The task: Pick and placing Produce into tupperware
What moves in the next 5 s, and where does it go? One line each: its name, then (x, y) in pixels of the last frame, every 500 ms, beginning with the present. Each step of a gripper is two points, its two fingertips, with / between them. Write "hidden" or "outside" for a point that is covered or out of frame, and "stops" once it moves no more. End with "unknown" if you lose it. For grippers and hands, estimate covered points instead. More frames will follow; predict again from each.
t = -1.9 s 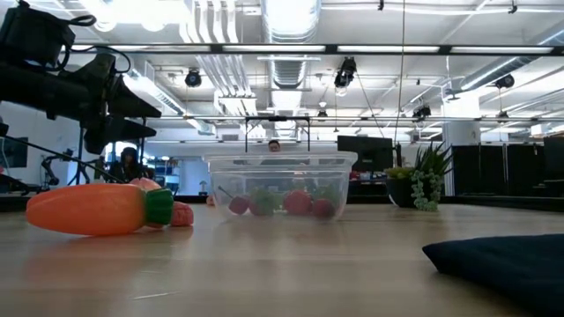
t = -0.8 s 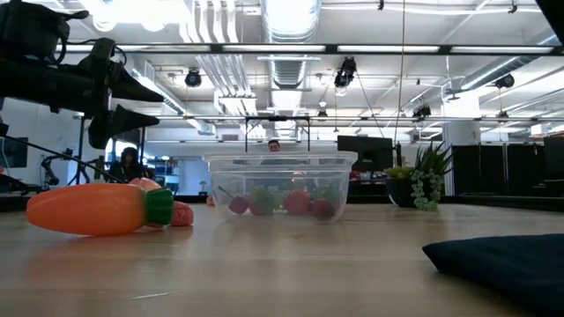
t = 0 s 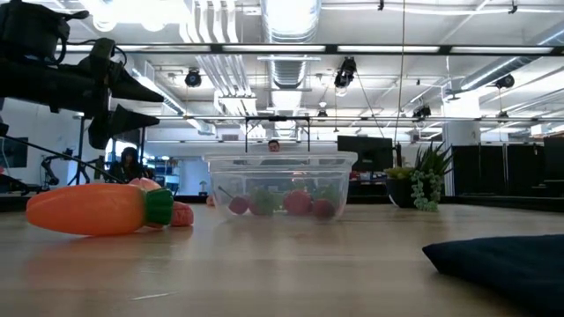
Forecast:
robot's left gripper: (158, 124)/(163, 107) (160, 120)/(164, 102) (160, 115)/(165, 97) (158, 116)/(165, 100) (157, 121)/(165, 105) (157, 121)/(165, 105) (162, 72)/(162, 48) (158, 50)/(155, 25) (166, 76)/(172, 67) (143, 130)/(155, 128) (183, 123)/(189, 125)
robot's right gripper: outside outside (410, 5)/(400, 34) (428, 1)/(415, 35) (447, 15)/(432, 47) (445, 37)/(432, 67) (443, 78)/(433, 102) stops

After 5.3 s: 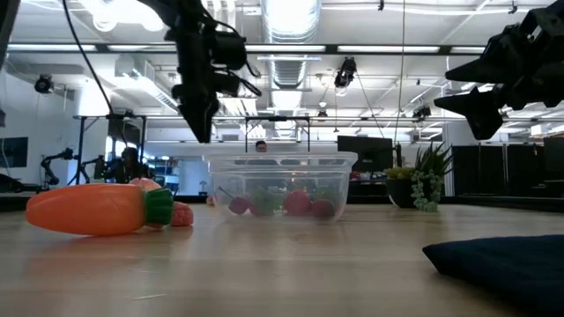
dark toy berry: hidden hidden hidden hidden hidden hidden (249, 127) (258, 135) (271, 181) (278, 205) (278, 205)
robot's left gripper: (209, 141)/(203, 141) (225, 175)/(218, 175) (235, 187)/(228, 188) (233, 200)/(228, 202) (232, 200)/(231, 201) (229, 198)/(228, 198) (252, 127)/(249, 125) (260, 147)/(258, 143) (261, 134)/(259, 130) (255, 116)/(259, 115) (241, 127)/(247, 127)
robot's right gripper: (444, 81)/(434, 104) (444, 81)/(434, 104) (444, 81)/(434, 104) (444, 81)/(434, 104) (444, 81)/(434, 104) (444, 81)/(434, 104) (444, 81)/(434, 104) (444, 81)/(434, 104) (444, 81)/(434, 104) (444, 82)/(433, 103) (447, 95)/(433, 102)

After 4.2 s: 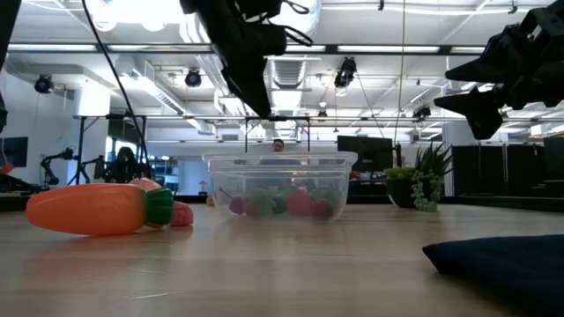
small pink toy fruit: (211, 201) (211, 201) (211, 201) (211, 201) (211, 201) (211, 201) (211, 201) (211, 197) (231, 139) (262, 114) hidden
robot's left gripper: (264, 115)/(265, 113) (252, 119)/(256, 118) (232, 132)/(239, 132) (215, 170)/(222, 172) (206, 184)/(215, 185) (207, 200)/(217, 201) (210, 199)/(218, 200) (212, 196)/(215, 197) (235, 139)/(237, 137) (267, 113)/(264, 109) (261, 128)/(262, 117)
robot's right gripper: (444, 81)/(434, 104) (446, 91)/(433, 102) (444, 109)/(431, 115) (435, 123)/(425, 130) (434, 119)/(424, 127) stops

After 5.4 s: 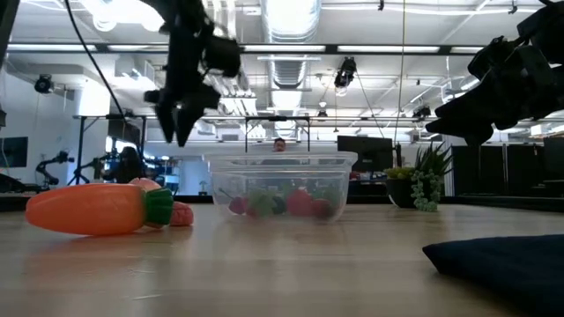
small red toy fruit: hidden hidden hidden hidden hidden (170, 187) (192, 192) (218, 198) (245, 204) stops
robot's left gripper: (170, 140)/(180, 143) (137, 176)/(153, 179) (148, 184)/(164, 186) (147, 188)/(164, 191) (146, 195)/(161, 198) (159, 193)/(169, 193) (213, 127)/(213, 119) (264, 134)/(262, 125) (264, 138)/(266, 124) (158, 143)/(169, 147) (120, 180)/(133, 185)

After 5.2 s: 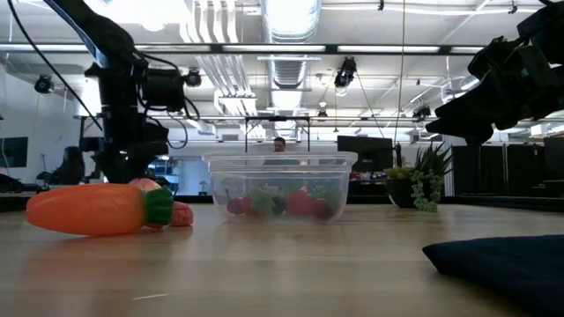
red toy strawberry: hidden hidden hidden (219, 88) (253, 123) (278, 162) (287, 197) stops
robot's left gripper: (125, 186)/(139, 190) (123, 203)/(135, 208) (134, 199)/(140, 201) (227, 94)/(225, 86) (263, 125)/(259, 117) (271, 127)/(271, 118) (161, 152)/(166, 154) (153, 179)/(156, 184) (159, 177)/(157, 183) (158, 182)/(157, 187) (156, 182)/(156, 188)

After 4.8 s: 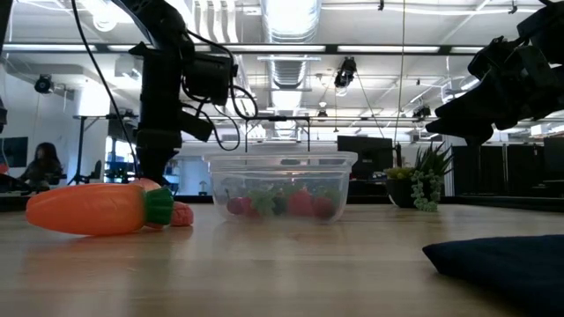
robot's left gripper: (156, 182)/(156, 188) (158, 178)/(158, 184) (139, 197)/(140, 203) (149, 200)/(150, 204) (153, 201)/(154, 203) (185, 178)/(185, 178) (268, 113)/(266, 109) (266, 149)/(264, 141) (168, 154)/(166, 154) (155, 165)/(130, 168) (214, 105)/(203, 104)

